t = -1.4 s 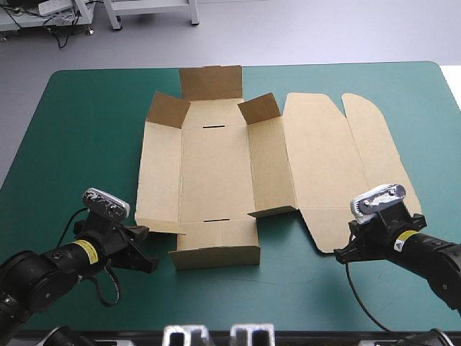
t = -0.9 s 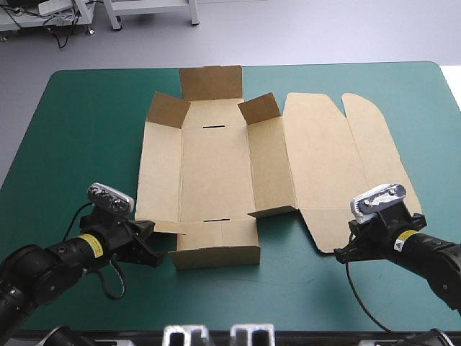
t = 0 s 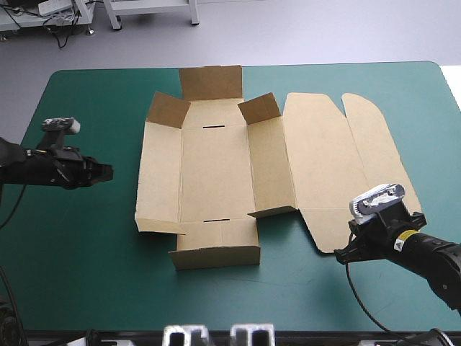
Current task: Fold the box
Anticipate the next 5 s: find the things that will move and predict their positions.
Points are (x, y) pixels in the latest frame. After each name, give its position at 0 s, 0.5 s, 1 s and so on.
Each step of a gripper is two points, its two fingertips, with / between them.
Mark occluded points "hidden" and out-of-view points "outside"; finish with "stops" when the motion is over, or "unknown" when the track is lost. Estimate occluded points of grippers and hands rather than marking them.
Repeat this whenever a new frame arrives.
brown cardboard box: (271, 169) (271, 169) (271, 169) (271, 169) (269, 166) (277, 168) (293, 176) (276, 213) (272, 220) (268, 227) (265, 228)
left gripper: (112, 176)/(110, 169) (130, 180)/(128, 178) (148, 185)/(145, 187) (166, 189)/(162, 196) (162, 184)/(159, 188) (170, 162)/(167, 164) (191, 137)/(187, 137) (203, 136)/(200, 131) (198, 147)/(196, 142) (194, 159)/(193, 153) (198, 160)/(198, 155)
right gripper: (349, 225)/(353, 222) (349, 224)/(353, 221) (349, 222)/(352, 220) (349, 221)/(352, 218) (349, 221)/(352, 218) (349, 218)/(353, 215) (354, 193)/(358, 190) (365, 145)/(369, 142) (354, 114)/(357, 111) (343, 84)/(346, 81) (331, 94)/(334, 91)

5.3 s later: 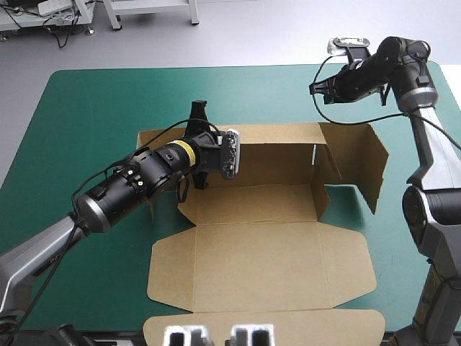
brown cardboard box: (263, 229) (256, 230) (249, 230) (242, 231) (226, 228) (219, 227) (223, 227) (230, 227) stops
left gripper: (201, 161)/(201, 156) (199, 160)/(199, 154) (197, 159)/(197, 153) (195, 157)/(195, 151) (194, 156)/(194, 151) (193, 152)/(192, 147) (193, 149)/(191, 144) (192, 151)/(190, 145) (192, 149)/(190, 143) stops
right gripper: (324, 100)/(326, 97) (319, 121)/(321, 117) (313, 141)/(315, 138) (308, 162)/(309, 158) (302, 172)/(303, 167) (305, 170)/(306, 166) (322, 146)/(323, 141) (339, 104)/(341, 100) (336, 87)/(339, 83) (310, 105)/(312, 100) (307, 131)/(308, 127)

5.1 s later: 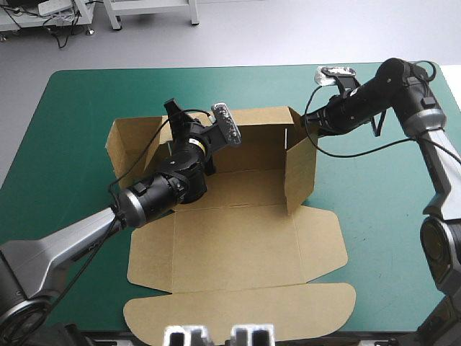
brown cardboard box: (231, 224) (230, 224) (230, 224) (230, 224) (230, 224) (235, 219) (235, 219) (234, 220) (249, 223) (278, 224) (279, 223)
left gripper: (194, 147)/(192, 141) (194, 147)/(192, 141) (194, 147)/(192, 141) (194, 147)/(192, 141) (194, 147)/(192, 141) (194, 147)/(192, 141) (206, 159)/(198, 141) (217, 172)/(204, 140) (198, 155)/(163, 115) (116, 129)/(87, 119) (102, 128)/(84, 122)
right gripper: (306, 135)/(308, 130) (300, 157)/(301, 152) (291, 173)/(303, 162) (275, 182)/(303, 163) (263, 180)/(301, 160) (272, 166)/(302, 155) (278, 161)/(299, 154) (284, 156)/(295, 152) (285, 149)/(291, 146) (319, 148)/(325, 145) (315, 144)/(321, 142)

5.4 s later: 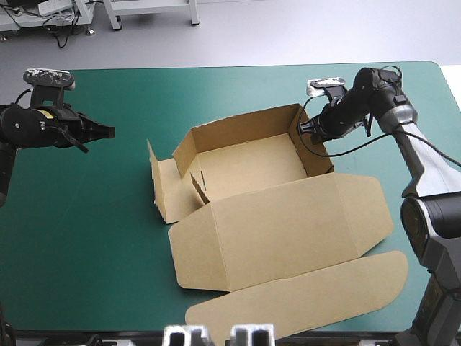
brown cardboard box: (279, 223) (279, 223) (279, 223) (276, 224) (280, 208) (289, 169) (294, 158) (288, 160) (280, 159) (274, 152) (261, 150)
left gripper: (94, 128)/(86, 124) (90, 127)/(86, 125) (90, 125)/(86, 123) (91, 125)/(88, 123) (78, 128)/(74, 126) (81, 127)/(77, 125) (136, 124)/(134, 121) (177, 113)/(177, 110) (193, 108)/(192, 104) (195, 108)/(194, 103) (192, 104)/(188, 101)
right gripper: (311, 141)/(317, 139) (301, 141)/(321, 135) (303, 133)/(324, 147) (305, 161)/(314, 161) (315, 141)/(322, 139) (352, 109)/(358, 107) (364, 100)/(370, 98) (348, 102)/(354, 100) (333, 102)/(339, 100) (327, 99)/(333, 97) (317, 99)/(323, 97)

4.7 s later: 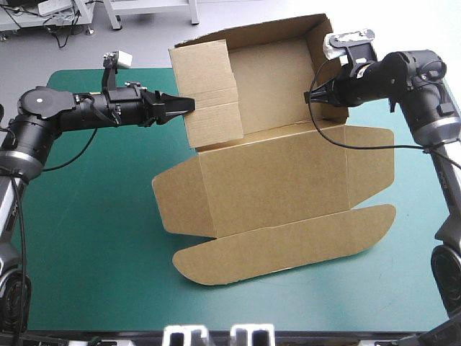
brown cardboard box: (272, 149) (256, 151) (246, 157) (260, 185) (262, 210) (264, 213) (260, 212) (257, 212) (255, 211) (255, 212) (261, 216)
left gripper: (194, 107)/(194, 102) (191, 103)/(185, 100) (190, 103)/(178, 102) (194, 129)/(178, 129) (196, 153)/(189, 155) (197, 155)/(191, 156) (198, 146)/(185, 145) (199, 136)/(179, 133) (168, 156)/(149, 152) (110, 212)/(103, 208) (114, 234)/(109, 231)
right gripper: (326, 97)/(331, 95) (313, 100)/(318, 98) (303, 105)/(308, 103) (306, 128)/(311, 126) (303, 152)/(309, 151) (303, 153)/(310, 151) (299, 143)/(314, 138) (295, 132)/(318, 126) (289, 132)/(317, 125) (284, 146)/(308, 141) (294, 151)/(302, 148)

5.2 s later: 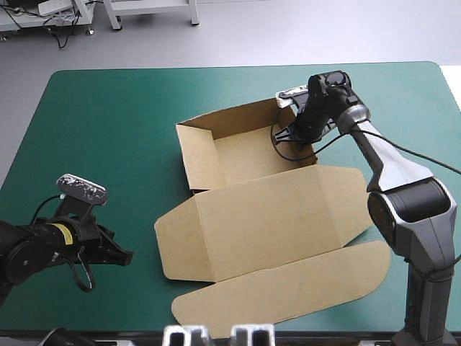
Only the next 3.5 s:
brown cardboard box: (267, 218) (351, 183) (377, 178) (392, 180) (400, 180) stops
left gripper: (114, 234)/(109, 231) (114, 234)/(109, 231) (114, 234)/(110, 231) (114, 234)/(110, 231) (115, 233)/(111, 230) (117, 230)/(113, 227) (120, 226)/(115, 223) (122, 222)/(117, 219)
right gripper: (297, 149)/(303, 147) (405, 133)/(411, 133) outside outside outside outside (389, 91)/(403, 88) (352, 134)/(362, 129)

